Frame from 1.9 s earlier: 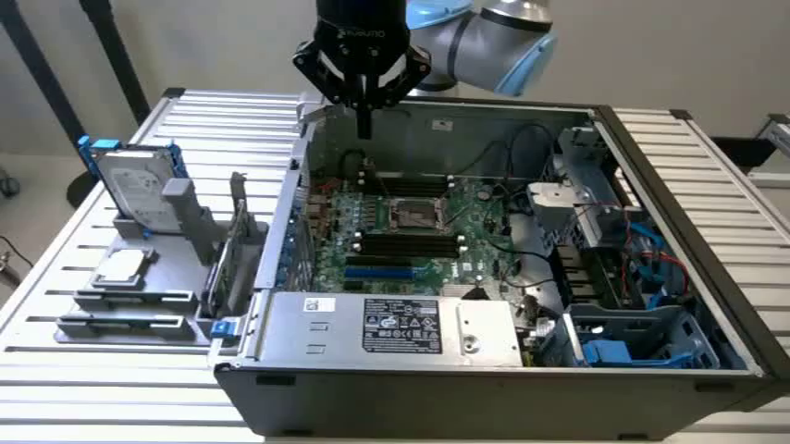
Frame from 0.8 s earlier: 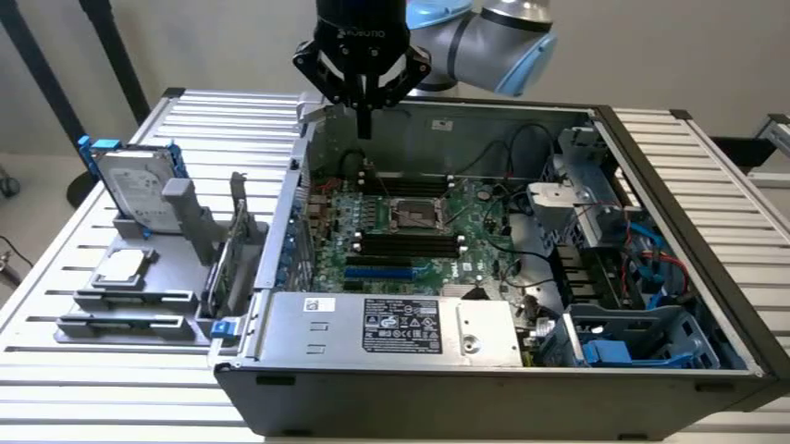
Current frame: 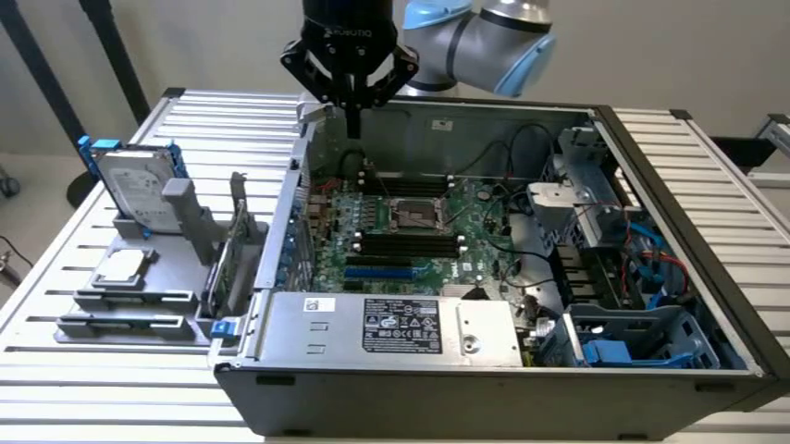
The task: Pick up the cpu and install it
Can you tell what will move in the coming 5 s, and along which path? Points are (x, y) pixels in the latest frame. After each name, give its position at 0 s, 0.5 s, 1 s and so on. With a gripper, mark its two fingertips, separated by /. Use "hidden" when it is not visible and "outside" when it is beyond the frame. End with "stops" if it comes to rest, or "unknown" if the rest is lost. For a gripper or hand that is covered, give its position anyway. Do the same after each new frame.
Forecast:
gripper: (352, 134)/(351, 134) (331, 133)/(331, 133) (310, 132)/(310, 132) (289, 132)/(289, 132) (268, 131)/(268, 131) (247, 131)/(247, 130) (226, 130)/(226, 130) (205, 130)/(204, 130) (184, 132)/(183, 131) (163, 135)/(163, 135) (143, 139)/(143, 139)

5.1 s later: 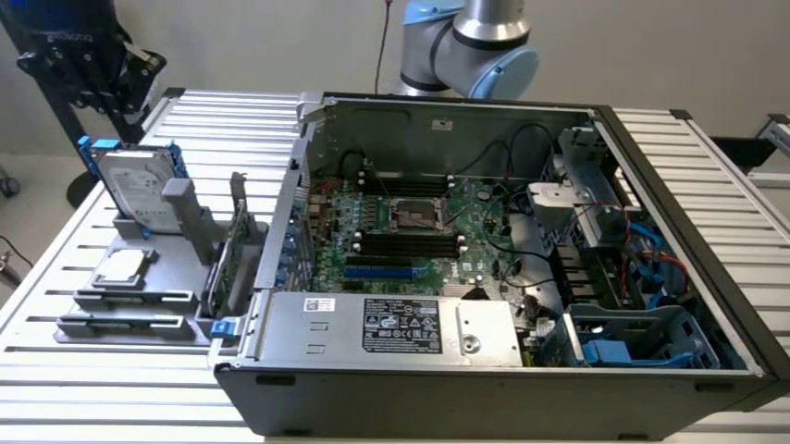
gripper: (139, 139)/(139, 139) (119, 143)/(119, 143) (100, 147)/(99, 147) (80, 151)/(80, 151) (72, 152)/(72, 152) (72, 152)/(72, 152) (72, 152)/(72, 152) (76, 153)/(68, 152) (84, 153)/(60, 152) (93, 158)/(54, 155) (96, 165)/(58, 163)

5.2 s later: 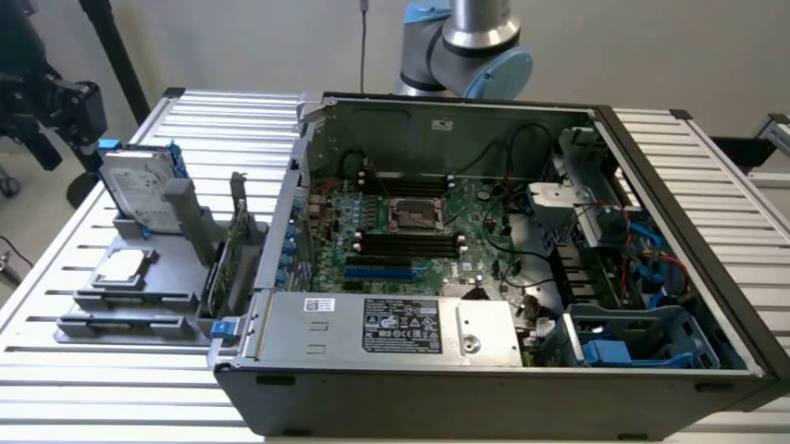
gripper: (97, 168)/(59, 166) (98, 177)/(60, 175) (99, 187)/(61, 185) (104, 195)/(59, 193) (108, 203)/(62, 202) (113, 211)/(68, 210) (118, 218)/(73, 217) (121, 224)/(76, 223) (122, 228)/(78, 228) (124, 232)/(80, 232) (127, 238)/(83, 238)

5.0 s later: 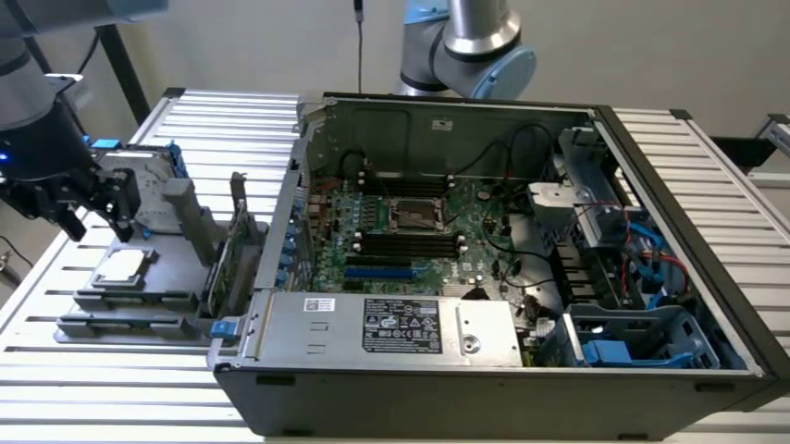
gripper: (127, 238)/(83, 238) (130, 244)/(87, 244) (133, 249)/(90, 249) (136, 253)/(93, 253) (138, 256)/(96, 257) (139, 258)/(98, 258) (139, 259)/(98, 259) (140, 262)/(100, 262) stops

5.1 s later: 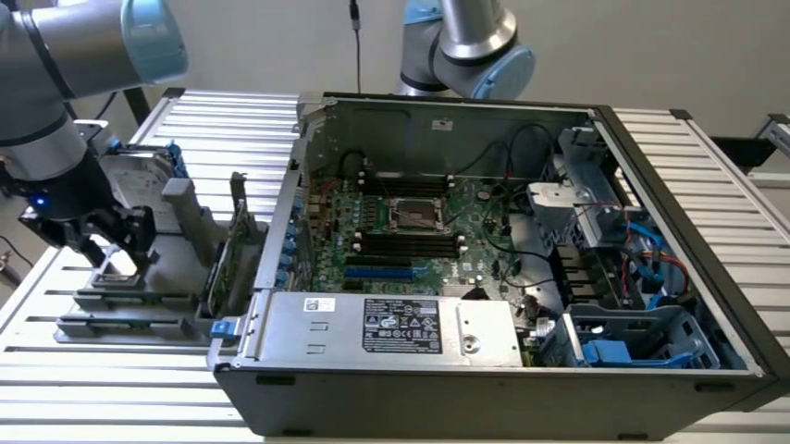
silver square CPU: (122, 265) (122, 265) (122, 265) (122, 265) (122, 265) (122, 265) (122, 265) (122, 264) (119, 259) (112, 250) (106, 241)
gripper: (141, 266)/(102, 265) (142, 267)/(103, 266) (143, 268)/(103, 267) (143, 269)/(104, 268) (144, 270)/(104, 268) (143, 270)/(106, 269) (142, 270)/(107, 269) (142, 269)/(108, 269) (140, 267)/(106, 266) (136, 259)/(101, 258) (129, 248)/(93, 247)

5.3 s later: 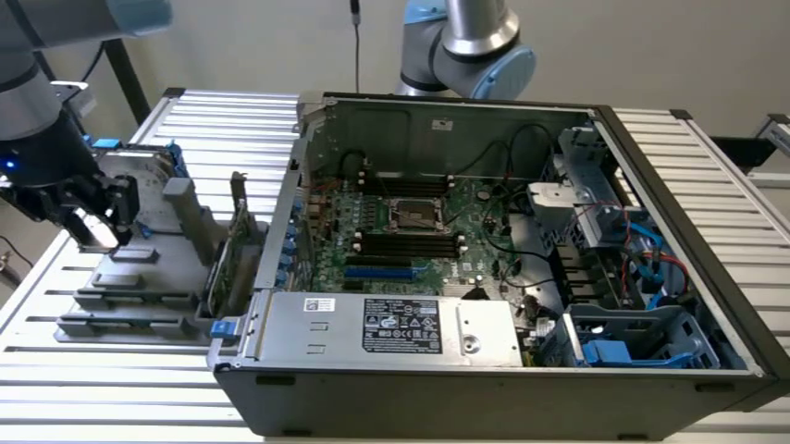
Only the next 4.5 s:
silver square CPU: (102, 236) (100, 223) (97, 211) (99, 198) (101, 184) (105, 169) (117, 155) (136, 149) (157, 148) (177, 149)
gripper: (125, 241)/(88, 240) (121, 229)/(83, 228) (122, 216)/(83, 215) (125, 202)/(84, 201) (127, 188)/(85, 186) (132, 172)/(88, 171) (146, 158)/(100, 156) (166, 154)/(120, 153) (187, 154)/(142, 152) (210, 154)/(165, 152)

